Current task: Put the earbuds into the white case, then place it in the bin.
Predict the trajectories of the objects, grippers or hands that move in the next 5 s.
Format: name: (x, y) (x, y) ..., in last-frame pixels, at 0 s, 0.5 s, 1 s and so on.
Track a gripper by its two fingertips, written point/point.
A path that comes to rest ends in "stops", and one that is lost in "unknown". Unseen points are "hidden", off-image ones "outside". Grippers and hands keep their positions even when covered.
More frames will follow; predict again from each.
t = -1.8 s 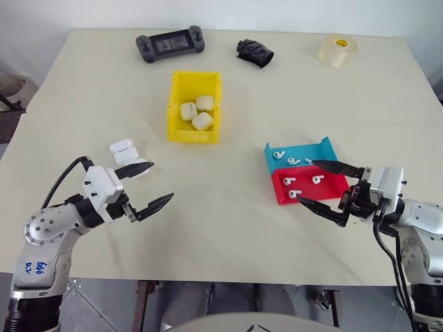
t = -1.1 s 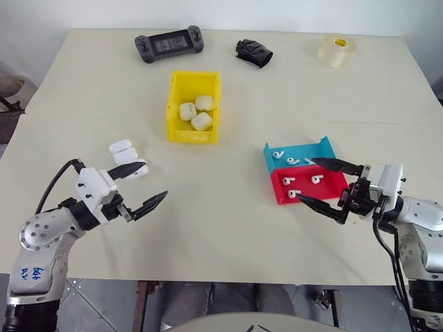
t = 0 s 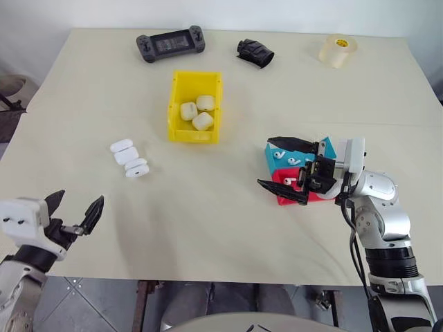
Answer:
left gripper: (65, 190)/(103, 196) (86, 183)/(124, 189) (106, 176)/(145, 182) (115, 173)/(154, 181) (118, 148)/(158, 155) (124, 153)/(163, 161) (124, 166)/(163, 174) (122, 169)/(160, 177) (122, 170)/(160, 175) (125, 171)/(157, 171) (129, 171)/(155, 171)
right gripper: (267, 140)/(257, 181) (271, 141)/(259, 181) (274, 142)/(262, 181) (276, 144)/(263, 183) (277, 145)/(265, 184) (276, 144)/(264, 183) (277, 145)/(265, 184) (275, 146)/(264, 185) (274, 148)/(263, 187) stops

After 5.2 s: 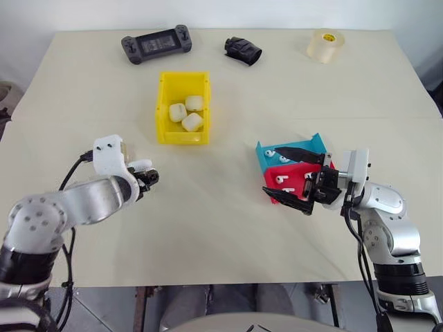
white earbud charging case: (140, 168) (168, 172) (201, 176) (243, 194) (257, 203) (269, 204) (269, 206) (268, 203) (267, 200) stops
white earbud: (309, 176) (310, 175) (310, 174) (314, 175) (315, 176) (313, 175) (313, 171) (311, 166) (311, 167) (308, 167) (309, 170)
white earbud: (284, 159) (285, 158) (286, 158) (289, 158) (289, 158) (289, 158) (288, 155) (284, 150) (281, 149) (279, 149) (278, 143)
red tray: (302, 181) (302, 180) (302, 180) (307, 180) (308, 180) (306, 179) (305, 177) (301, 171) (299, 169) (297, 169) (295, 163)
blue tray: (292, 153) (292, 152) (293, 151) (296, 152) (297, 152) (296, 151) (293, 149) (288, 144) (286, 142) (284, 142) (282, 137)
left gripper: (129, 171)/(155, 172) (158, 170)/(183, 182) (195, 165)/(215, 190) (238, 180)/(254, 210) (255, 187)/(265, 221) (266, 186)/(277, 224) (267, 188)/(277, 226) (265, 185)/(276, 223) (263, 182)/(275, 220) stops
right gripper: (274, 149)/(262, 187) (288, 149)/(274, 187) (305, 149)/(288, 186) (360, 169)/(344, 205) (377, 182)/(360, 218) (350, 173)/(338, 210) (316, 161)/(316, 197) (315, 152)/(319, 184) (310, 151)/(315, 182) (307, 151)/(312, 181) (305, 163)/(309, 175)

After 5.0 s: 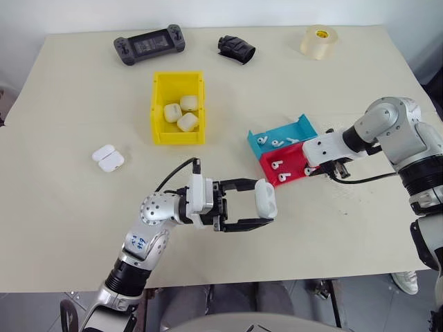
white earbud charging case: (266, 199) (265, 199) (263, 198) (262, 191) (265, 189) (267, 186) (270, 186) (270, 187) (270, 188) (272, 189) (274, 189)
white earbud: (309, 170) (312, 160) (315, 146) (319, 128) (305, 140) (290, 152) (287, 160) (284, 167) (280, 174) (281, 177) (282, 178)
red tray: (295, 163) (296, 163) (299, 163) (303, 163) stops
blue tray: (282, 137) (284, 137) (286, 137) (290, 138) stops
yellow bin: (178, 108) (180, 108) (183, 107) (188, 107) stops
left gripper: (262, 181)/(274, 219) (261, 181)/(273, 219) (260, 180)/(272, 219) (258, 173)/(272, 214) (261, 171)/(273, 212) (263, 168)/(275, 211) (266, 168)/(277, 211) (266, 169)/(277, 213) (267, 170)/(276, 214) (269, 171)/(278, 214) (271, 172)/(280, 215)
right gripper: (305, 163)/(309, 175) (309, 154)/(310, 165) (313, 141)/(311, 153) (316, 123)/(312, 136) (303, 134)/(297, 148) (291, 145)/(282, 159) (288, 153)/(278, 167) (284, 160)/(275, 175) (280, 167)/(273, 182) (280, 169)/(274, 185) (281, 169)/(276, 185)

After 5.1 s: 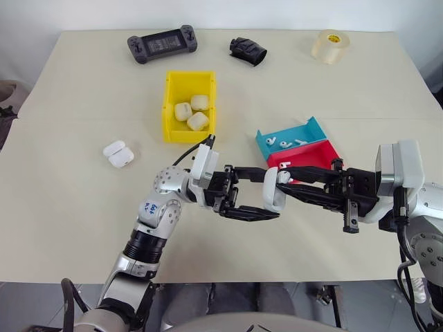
white earbud charging case: (275, 190) (271, 186) (266, 183) (254, 190) (257, 190) (258, 189) (257, 188) (256, 190) (256, 189) (253, 188) (253, 186)
white earbud: (282, 178) (279, 176) (272, 174) (260, 181) (261, 181) (262, 180) (261, 179) (260, 181) (260, 180) stops
white earbud: (285, 145) (285, 145) (285, 145) (283, 144) (282, 143) (286, 148) (291, 156) stops
red tray: (305, 163) (305, 163) (305, 163) (302, 162) (301, 162) (305, 168) (310, 177) (312, 182) stops
blue tray: (291, 139) (291, 139) (291, 139) (289, 138) (287, 138) (291, 143) (297, 151) (297, 154) stops
left gripper: (271, 172)/(280, 215) (268, 169)/(277, 210) (262, 165)/(273, 207) (250, 173)/(262, 213) (252, 175)/(266, 212) (253, 173)/(268, 210) (252, 173)/(268, 209) (250, 174)/(265, 212) (250, 173)/(265, 211) stops
right gripper: (281, 169)/(276, 185) (291, 165)/(284, 190) (318, 163)/(306, 205) (332, 137)/(319, 173) (303, 112)/(296, 145) (293, 114)/(290, 144) (295, 126)/(296, 154) (291, 134)/(291, 163) (291, 138)/(292, 164) (289, 147)/(290, 164) (288, 150)/(290, 162)

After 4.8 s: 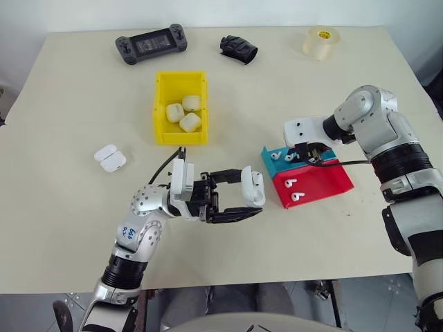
white earbud charging case: (253, 187) (253, 186) (254, 185) (254, 184) (253, 184) (252, 183) (251, 183) (250, 182) (250, 171) (261, 160) (264, 159)
white earbud: (257, 178) (258, 178) (258, 177) (258, 176) (257, 176) (255, 175) (255, 174) (254, 174) (254, 164) (266, 151) (270, 150)
white earbud: (290, 158) (290, 156) (291, 156) (289, 155) (286, 153) (283, 152) (281, 152) (295, 132) (339, 93) (296, 132) (272, 159)
left gripper: (248, 172)/(263, 209) (248, 172)/(264, 208) (248, 170)/(264, 208) (248, 170)/(264, 207) (247, 170)/(263, 206) (246, 170)/(262, 206) (246, 169)/(262, 205) (245, 168)/(261, 204) (246, 158)/(260, 194) (256, 146)/(270, 183) (260, 146)/(273, 183)
right gripper: (288, 150)/(290, 163) (289, 150)/(289, 161) (295, 149)/(293, 159) (294, 145)/(294, 159) (287, 144)/(291, 159) (281, 146)/(286, 159) (279, 149)/(282, 158) (292, 127)/(293, 137) (343, 83)/(338, 91) (300, 123)/(293, 131) (276, 152)/(270, 162)

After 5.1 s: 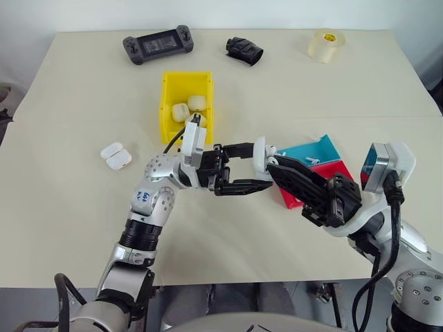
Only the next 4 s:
white earbud charging case: (264, 159) (260, 168) (255, 179) (260, 182) (258, 174) (237, 151) (216, 128) (199, 109) (202, 112)
white earbud: (271, 150) (267, 160) (262, 173) hidden hidden hidden hidden hidden hidden
white earbud: (270, 163) (266, 173) (261, 186) hidden hidden hidden hidden hidden hidden
yellow bin: (187, 107) (187, 107) (187, 107) (187, 107) (187, 107) (192, 106) stops
left gripper: (260, 146)/(273, 183) (258, 155)/(266, 189) (255, 165)/(257, 196) (262, 171)/(260, 200) (259, 161)/(260, 190) (233, 133)/(245, 156) (208, 105)/(230, 121) (190, 75)/(221, 93) (137, 160)/(156, 192)
right gripper: (273, 156)/(267, 166) (288, 162)/(280, 175) (305, 171)/(296, 187) (248, 185)/(247, 190) (278, 192)/(278, 196) (298, 175)/(287, 188) (318, 157)/(296, 180) (333, 145)/(303, 175) (339, 154)/(317, 186)

